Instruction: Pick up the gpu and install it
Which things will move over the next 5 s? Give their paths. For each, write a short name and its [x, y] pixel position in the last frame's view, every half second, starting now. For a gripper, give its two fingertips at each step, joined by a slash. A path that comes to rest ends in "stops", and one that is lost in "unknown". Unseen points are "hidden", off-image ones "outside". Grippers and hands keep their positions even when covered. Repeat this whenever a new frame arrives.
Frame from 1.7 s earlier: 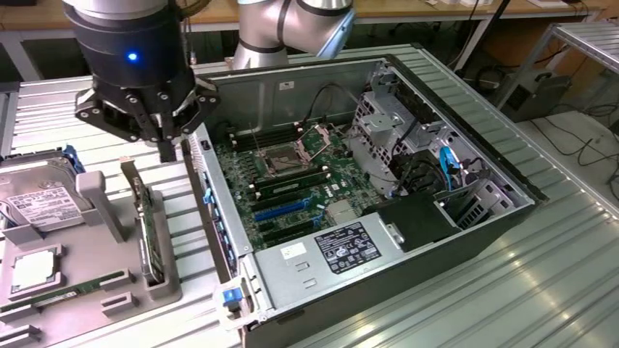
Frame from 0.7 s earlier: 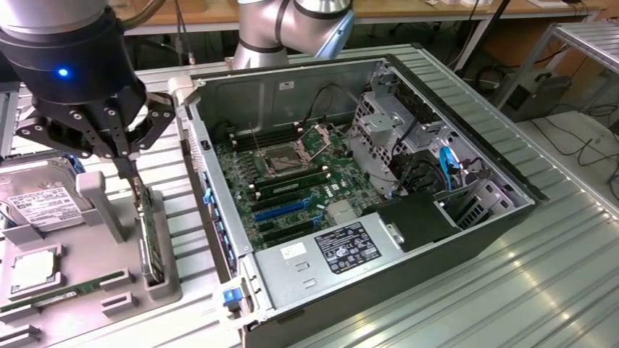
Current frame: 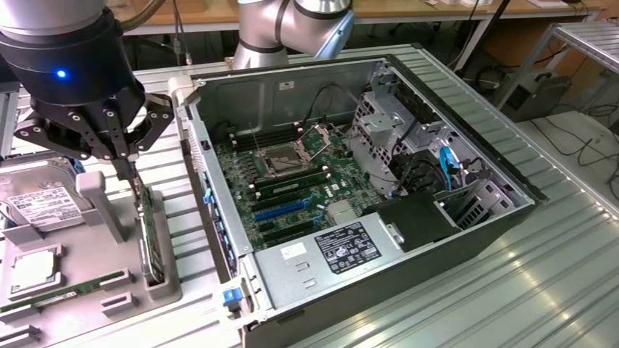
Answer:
gripper: [130, 175]/[130, 175] [130, 175]/[130, 175] [132, 175]/[128, 176] [147, 178]/[115, 184] [147, 185]/[116, 191] [148, 191]/[118, 197] [149, 196]/[119, 202] [149, 202]/[119, 208] [149, 207]/[120, 213] [150, 212]/[122, 218] [151, 216]/[123, 222]

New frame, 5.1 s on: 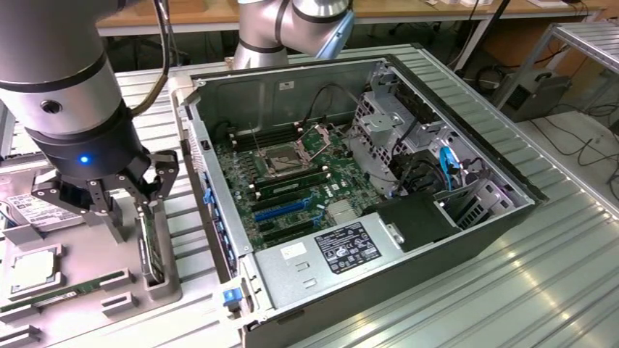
gripper: [151, 217]/[123, 223] [152, 221]/[124, 227] [154, 225]/[127, 231] [155, 229]/[129, 235] [156, 231]/[131, 237] [157, 231]/[132, 237] [157, 231]/[132, 237] [157, 232]/[132, 238] [157, 232]/[132, 238] [153, 233]/[137, 237] [151, 233]/[138, 236]

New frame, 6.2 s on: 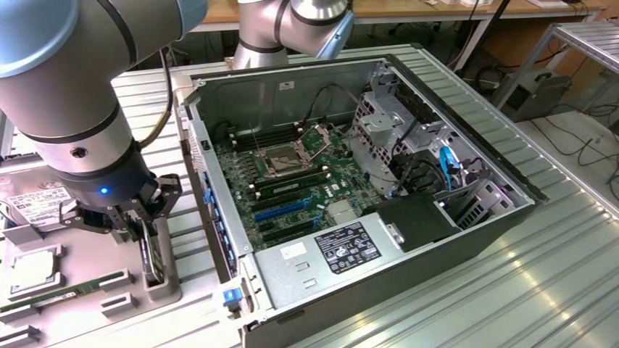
graphics card: [147, 229] [147, 229] [147, 229] [147, 228] [147, 227] [146, 221] [144, 214] [142, 207] [140, 201] [137, 193] [137, 183]
gripper: [151, 232]/[139, 236] [151, 233]/[139, 236] [151, 233]/[139, 236] [152, 232]/[139, 236] [154, 229]/[141, 233] [156, 226]/[143, 230] [156, 220]/[143, 224] [152, 208]/[138, 212] [147, 198]/[133, 202] [144, 189]/[129, 193] [145, 177]/[129, 181]

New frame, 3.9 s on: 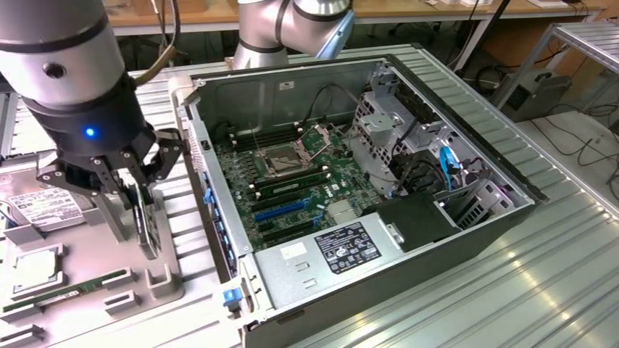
graphics card: [140, 202] [138, 195] [135, 186] [145, 171] [164, 156] [189, 140] [220, 135] [251, 130] [277, 126] [296, 126] [310, 126]
gripper: [148, 200]/[134, 204] [145, 190]/[129, 195] [144, 180]/[128, 185] [154, 167]/[137, 171] [171, 153]/[154, 157] [198, 131]/[180, 134] [230, 119]/[214, 122] [254, 117]/[239, 120] [279, 118]/[265, 121] [299, 119]/[286, 122] [317, 121]/[305, 123]

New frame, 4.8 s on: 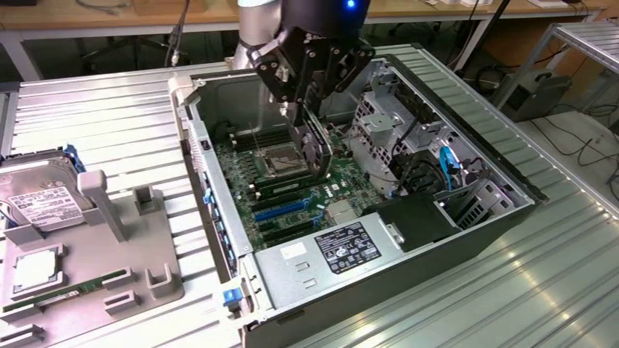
graphics card: [307, 126] [316, 126] [322, 127] [322, 127] [322, 127] [322, 127] [321, 127] [319, 128] [318, 130] [316, 131] [314, 133]
gripper: [311, 120]/[298, 123] [327, 121]/[316, 124] [331, 122]/[320, 124] [331, 122]/[320, 124] [331, 122]/[320, 124] [331, 122]/[320, 125] [330, 122]/[320, 126] [328, 123]/[319, 128] [327, 126]/[319, 131] [325, 128]/[318, 134] [324, 130]/[318, 137]

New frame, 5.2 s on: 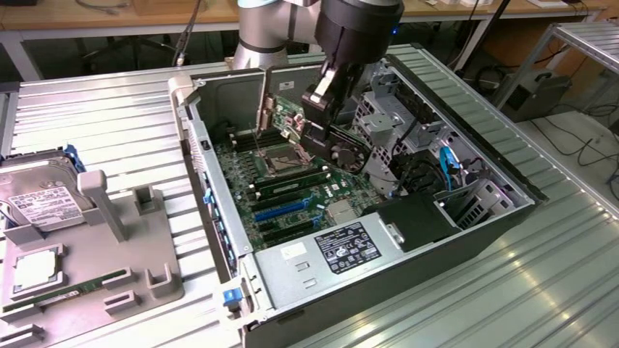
graphics card: [313, 133] [312, 136] [311, 140] [310, 143] [308, 147] [307, 150] [306, 153] [306, 157] [303, 161] [298, 165] [293, 168]
gripper: [324, 131]/[318, 138] [322, 133]/[318, 141] [321, 136]/[318, 144] [320, 139]/[318, 147] [319, 141]/[318, 149] [317, 143]/[318, 152] [317, 146]/[319, 155] [316, 148]/[319, 157] [314, 152]/[318, 161] [305, 157]/[309, 166] [302, 161]/[306, 169]

